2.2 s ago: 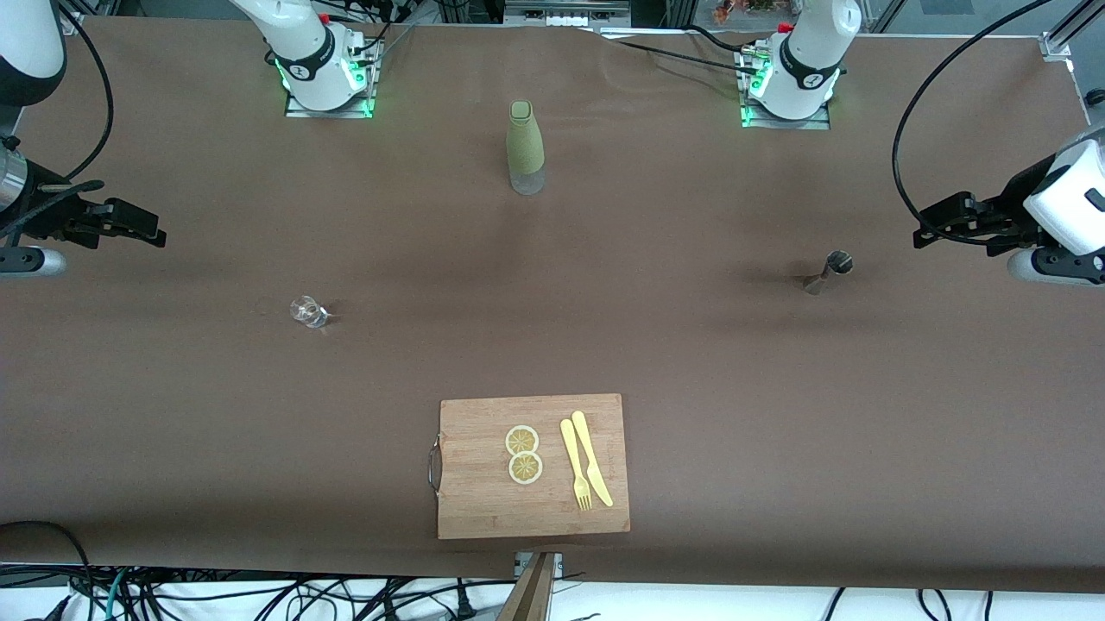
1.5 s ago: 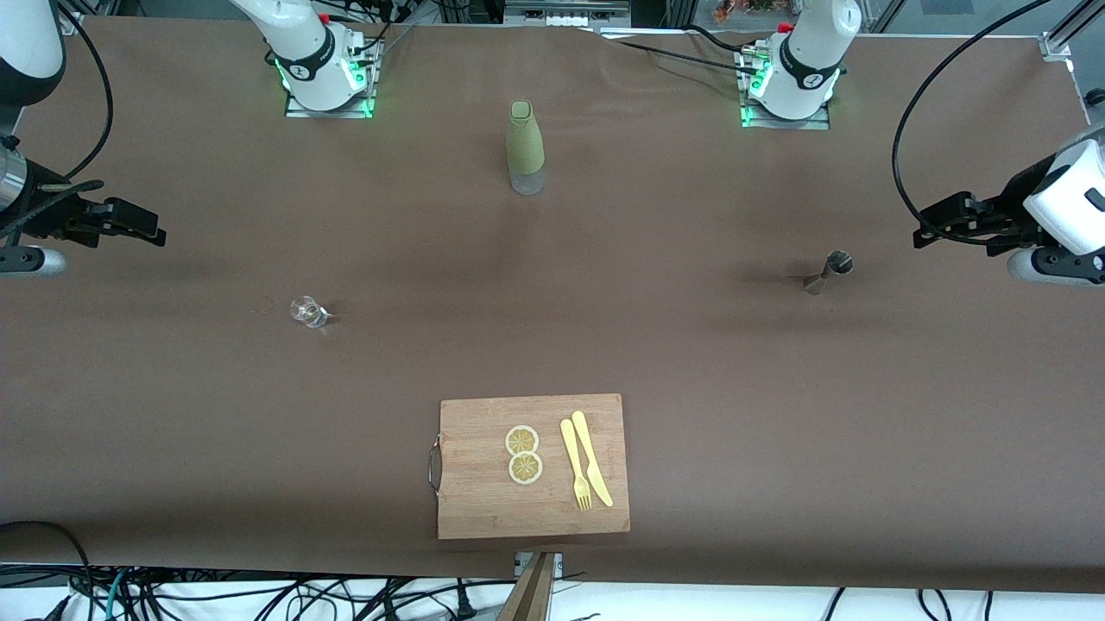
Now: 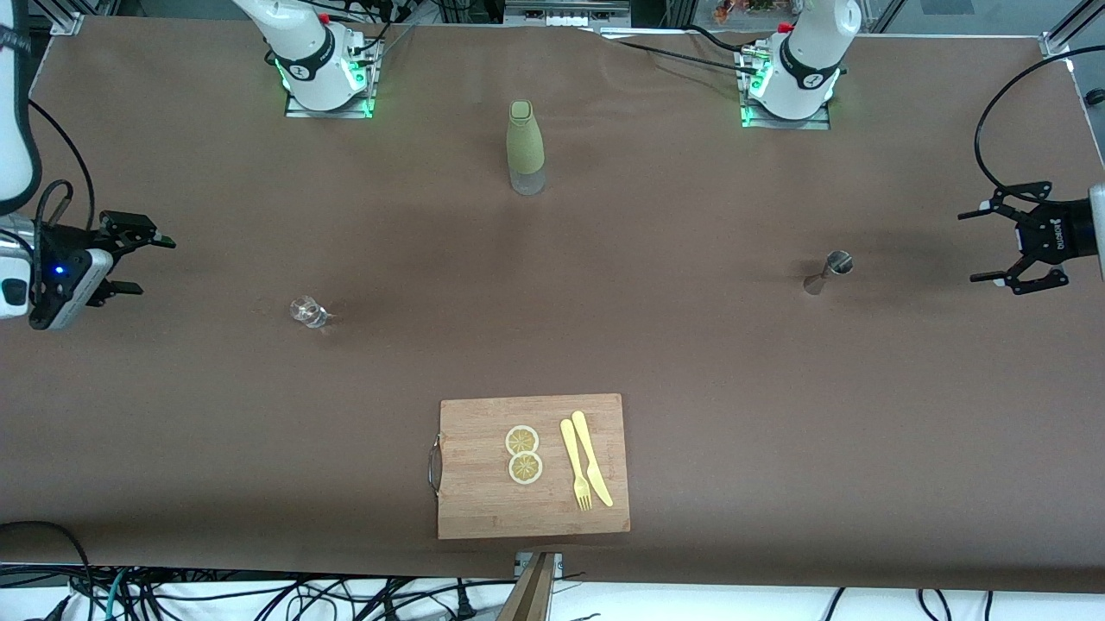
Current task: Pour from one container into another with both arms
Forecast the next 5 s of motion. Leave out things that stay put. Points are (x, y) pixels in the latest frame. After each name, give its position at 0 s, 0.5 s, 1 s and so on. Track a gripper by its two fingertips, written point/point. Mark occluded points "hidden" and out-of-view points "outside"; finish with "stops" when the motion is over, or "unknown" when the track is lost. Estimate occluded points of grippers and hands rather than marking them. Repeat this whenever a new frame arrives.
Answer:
small clear glass cup: (311, 314) (311, 314) (311, 314) (311, 314) (311, 314) (311, 314) (310, 313) (310, 313) (311, 312) (335, 317) (383, 333)
metal jigger: (829, 271) (829, 271) (829, 271) (829, 271) (829, 271) (829, 271) (829, 271) (829, 271) (829, 271) (819, 279) (770, 304)
robot's left gripper: (959, 221)/(971, 277) (922, 247)/(932, 296) (878, 253)/(886, 298) (851, 255)/(857, 298) (823, 258)/(826, 300) (821, 257)/(823, 299) (821, 257)/(822, 299) (819, 262)/(820, 294) (818, 268)/(819, 287) (814, 273)/(814, 282) (761, 302)/(762, 312)
robot's right gripper: (139, 287)/(170, 245) (201, 314)/(209, 266) (247, 335)/(249, 287) (282, 336)/(281, 292) (307, 334)/(306, 292) (319, 332)/(317, 290) (327, 330)/(326, 294) (335, 320)/(335, 311) (338, 314)/(338, 307) (368, 317)/(368, 310) (417, 332)/(416, 325)

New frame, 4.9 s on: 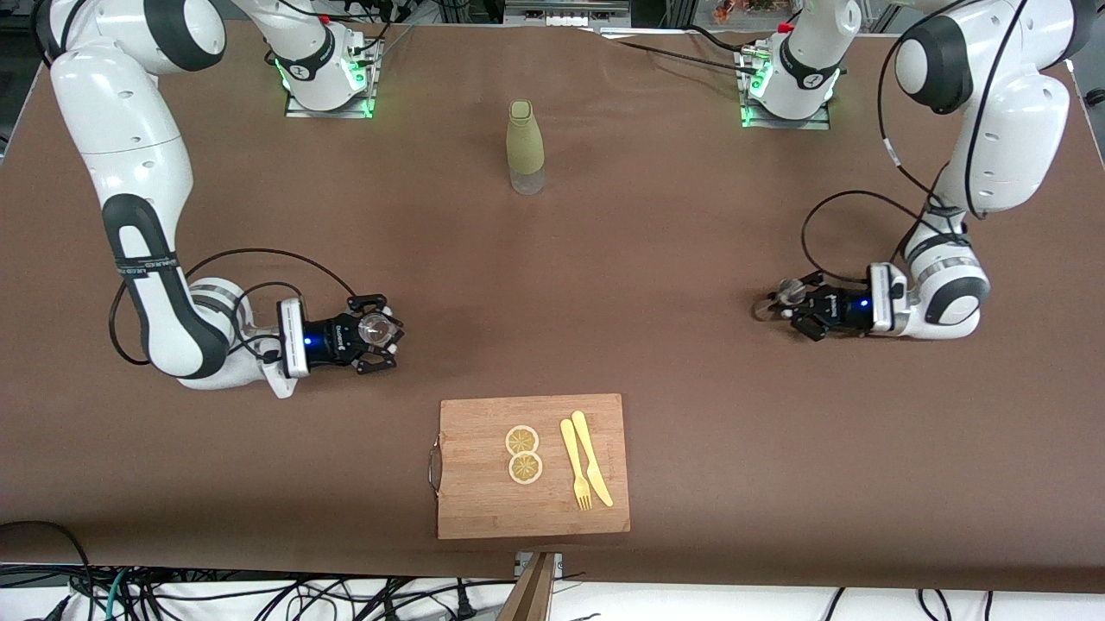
small clear glass cup: (376, 331) (435, 343) (502, 340) (543, 332) (553, 328) (562, 324) (567, 323) stops
metal jigger: (779, 300) (706, 334) (650, 340) (617, 341) (606, 338) (596, 334) stops
robot's left gripper: (771, 297)/(771, 307) (694, 335)/(695, 345) (638, 342)/(640, 353) (605, 342)/(608, 352) (585, 336)/(587, 347) stops
robot's right gripper: (411, 329)/(410, 322) (469, 346)/(469, 338) (531, 350)/(531, 343) (568, 341)/(569, 334) (584, 333)/(585, 326) stops

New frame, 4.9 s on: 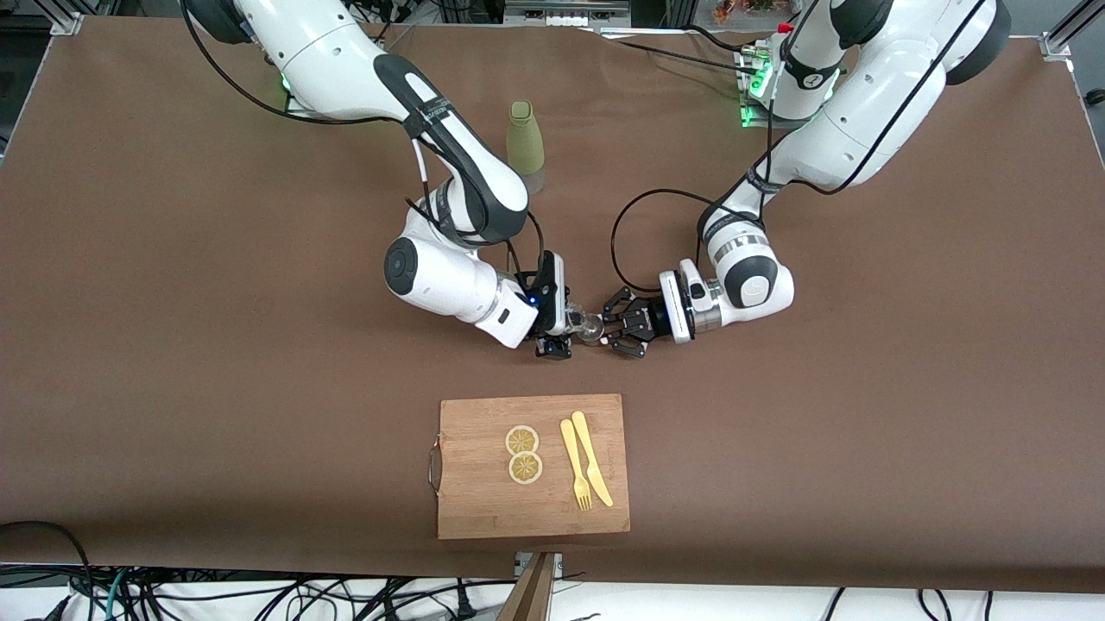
small clear glass cup: (573, 317) (575, 318) (575, 319) (567, 323) (560, 327) (488, 330) (407, 333) (336, 334) (311, 331) stops
metal jigger: (591, 331) (590, 331) (587, 331) (599, 332) (610, 333) (679, 319) (755, 303) (818, 289) stops
robot's left gripper: (584, 331)/(586, 341) (584, 331)/(586, 341) (583, 331)/(585, 341) (583, 331)/(585, 341) (603, 336)/(605, 346) (660, 326)/(661, 337) (757, 298)/(757, 308) (812, 291)/(813, 300) (807, 287)/(809, 296) (805, 288)/(806, 297) (820, 288)/(824, 318)
robot's right gripper: (576, 334)/(576, 327) (579, 332)/(579, 326) (580, 332)/(580, 325) (583, 335)/(583, 328) (574, 339)/(575, 332) (517, 340)/(516, 333) (428, 341)/(426, 333) (362, 337)/(362, 331) (342, 335)/(341, 329) (346, 333)/(345, 326) (335, 344)/(334, 310)

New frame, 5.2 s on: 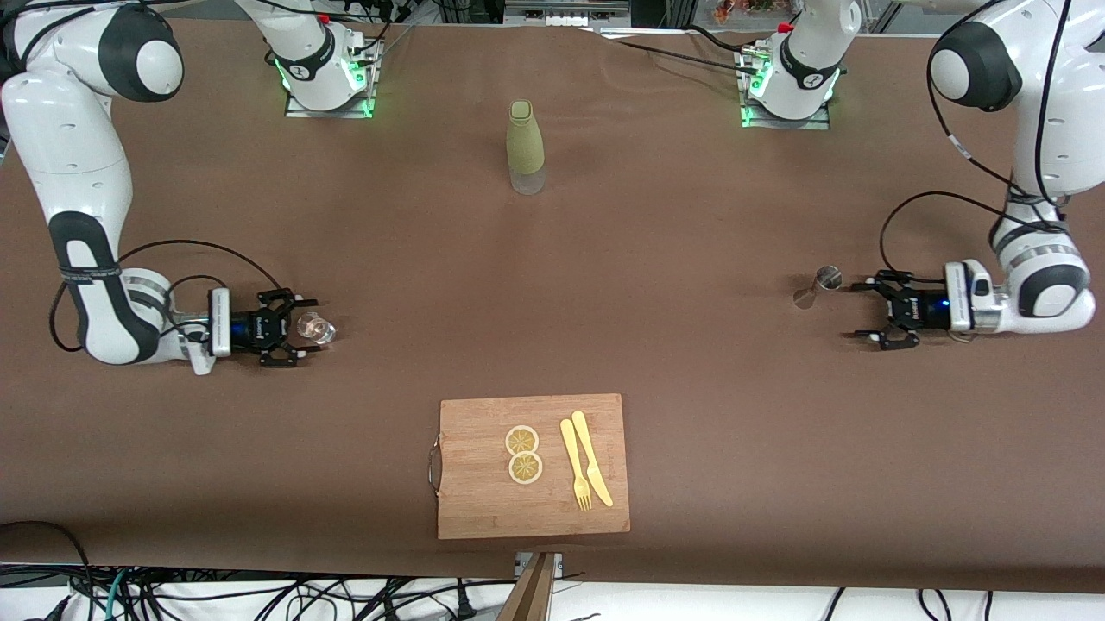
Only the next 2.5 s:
robot's left gripper: (851, 291)/(854, 333) (924, 299)/(928, 347) (942, 294)/(962, 336) (917, 280)/(967, 302) (923, 232)/(990, 243) (913, 225)/(981, 228)
robot's right gripper: (319, 346)/(316, 303) (245, 334)/(242, 288) (190, 316)/(192, 269) (150, 278)/(173, 237) (116, 220)/(173, 208) (102, 210)/(163, 214)

